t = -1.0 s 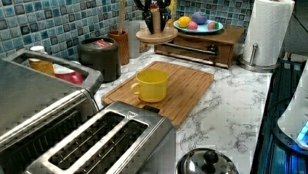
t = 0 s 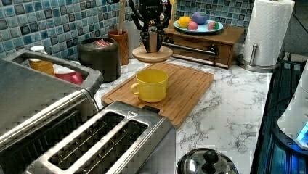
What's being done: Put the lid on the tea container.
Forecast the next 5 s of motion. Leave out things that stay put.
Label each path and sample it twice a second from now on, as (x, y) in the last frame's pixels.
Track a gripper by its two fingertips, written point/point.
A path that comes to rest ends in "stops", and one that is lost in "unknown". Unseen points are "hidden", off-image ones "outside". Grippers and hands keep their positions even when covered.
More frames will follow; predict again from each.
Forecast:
round wooden lid with knob: (153, 51) (152, 48) (143, 39) (134, 30) (124, 12) (108, 2) (103, 14) (104, 26) (102, 34) (100, 35) (98, 36)
black robot gripper: (148, 51)/(158, 50) (147, 48)/(158, 47) (139, 38)/(149, 38) (130, 29)/(140, 29) (120, 10)/(130, 10) (104, 2)/(115, 2) (99, 13)/(109, 14) (100, 25)/(109, 25) (97, 33)/(107, 32) (95, 34)/(106, 34) (94, 36)/(104, 35)

